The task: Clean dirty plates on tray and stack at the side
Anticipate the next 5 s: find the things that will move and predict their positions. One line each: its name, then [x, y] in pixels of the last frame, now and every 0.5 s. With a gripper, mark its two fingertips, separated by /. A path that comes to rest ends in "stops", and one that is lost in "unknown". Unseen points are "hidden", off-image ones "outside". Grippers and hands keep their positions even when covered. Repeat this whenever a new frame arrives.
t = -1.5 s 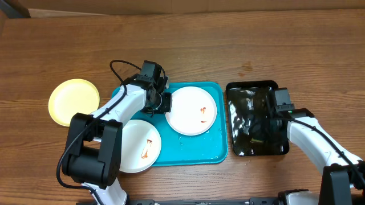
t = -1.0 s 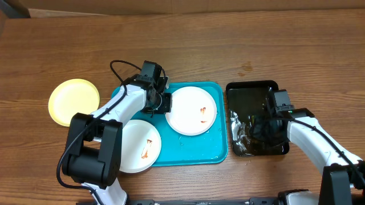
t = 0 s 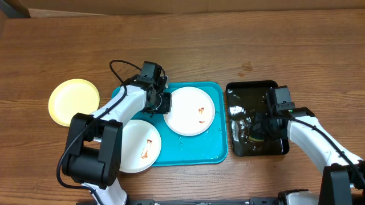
green and yellow sponge: [256, 132] [257, 133] [257, 134] [258, 125] [259, 130] [260, 124] [256, 111] [245, 90] [205, 94] [195, 96] [195, 97]
robot's right gripper: [258, 129]/[258, 129] [257, 128]/[258, 129] [259, 132]/[259, 132] [260, 123]/[260, 123] [260, 128]/[260, 128] [261, 117]/[261, 117] [259, 119]/[259, 119] [248, 99]/[248, 99] [204, 100]/[204, 100] [202, 104]/[207, 98] [200, 104]/[207, 96]

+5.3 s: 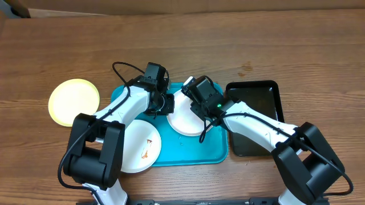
green and yellow sponge: [195, 98] [199, 98] [199, 102] [199, 105] [192, 109] [189, 112] [190, 118] [198, 114] [198, 98] [234, 110] [263, 124]
robot's left gripper: [169, 110]/[169, 110] [169, 110]/[169, 110] [169, 110]/[169, 110] [169, 110]/[169, 110] [169, 110]/[169, 110] [169, 110]/[169, 110] [169, 110]/[169, 110] [169, 110]/[169, 110] [169, 110]/[169, 110] [169, 110]/[169, 110] [161, 98]/[161, 98]
robot's right gripper: [200, 104]/[206, 97] [209, 102]/[211, 100] [208, 108]/[208, 108] [204, 113]/[204, 113] [190, 112]/[190, 112] [193, 115]/[193, 115] [193, 122]/[193, 122] [203, 117]/[203, 117] [201, 102]/[201, 102] [245, 111]/[245, 111] [267, 125]/[270, 125]

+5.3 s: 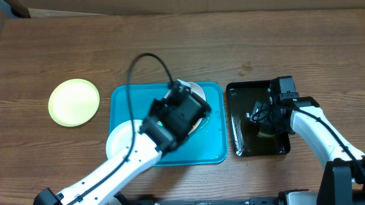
white plate: [185, 108] [186, 102] [181, 95] [175, 88] [115, 87] [75, 97] [73, 102] stops
white plate: [133, 146] [133, 146] [133, 146] [133, 146] [133, 146] [133, 146] [133, 146] [133, 146] [133, 146] [140, 143] [150, 135]
robot's left gripper: [162, 101]/[162, 101] [170, 98]/[170, 98] [177, 95]/[177, 95] [169, 86]/[169, 87] [85, 90]/[85, 90] [50, 117]/[50, 117] [62, 121]/[69, 98] [97, 127]/[101, 123] [101, 147]/[114, 139] [111, 155]/[120, 149] [129, 144]/[137, 137]

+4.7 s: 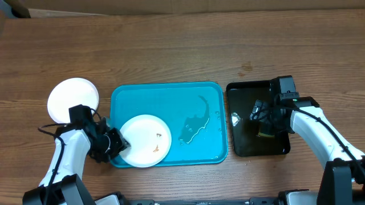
white plate: [144, 141] [153, 131] [153, 131] [153, 131] [160, 118] [160, 115] [159, 114] stops
robot's left gripper: [122, 152]/[130, 146] [127, 136]/[136, 128] [123, 112]/[136, 110] [129, 127]/[135, 127] [136, 123]/[137, 123] [133, 122]/[139, 120] [128, 118]/[134, 116] stops
robot's right gripper: [255, 117]/[282, 125] [255, 117]/[282, 125] [255, 117]/[282, 125] [255, 117]/[282, 125] [255, 117]/[282, 125] [255, 117]/[282, 125] [255, 117]/[282, 124] [249, 131]/[275, 137] [263, 135]/[264, 135] [256, 124]/[278, 128] [260, 126]/[273, 128]

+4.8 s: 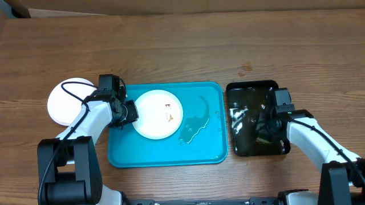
green and yellow sponge: [263, 134] [263, 134] [263, 134] [263, 133] [262, 133] [262, 124] [263, 118] [261, 113] [227, 104] [172, 92] [159, 95]
robot's left gripper: [128, 119]/[135, 116] [128, 119]/[135, 116] [128, 119]/[135, 116] [128, 119]/[135, 116] [128, 119]/[135, 116] [129, 118]/[133, 117] [133, 116]/[133, 116] [134, 116]/[134, 116] [135, 115]/[135, 115] stops
robot's right gripper: [263, 128]/[271, 129] [254, 117]/[277, 121] [255, 122]/[274, 125] [255, 128]/[274, 131] [258, 130]/[265, 131] [263, 119]/[263, 119] [263, 118]/[264, 118] [263, 118]/[263, 118] [234, 91]/[234, 90] [170, 95]/[170, 95] [162, 104]/[162, 104]

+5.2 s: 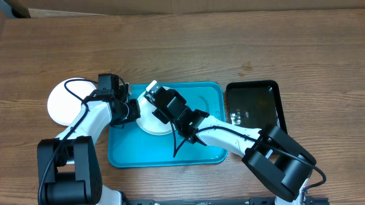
green and yellow sponge: [159, 97] [163, 96] [165, 95] [156, 93] [163, 83] [165, 83] [167, 83] [169, 81] [166, 85] [167, 89] [168, 91]
robot's right gripper: [159, 97]/[159, 97] [164, 101]/[164, 101] [167, 96]/[167, 96] [160, 92]/[160, 92] [162, 89]/[162, 89] [168, 86]/[168, 86] [167, 87]/[168, 87] [168, 87]/[168, 87] [166, 91]/[166, 91] [170, 95]/[170, 95] [169, 101]/[169, 101]

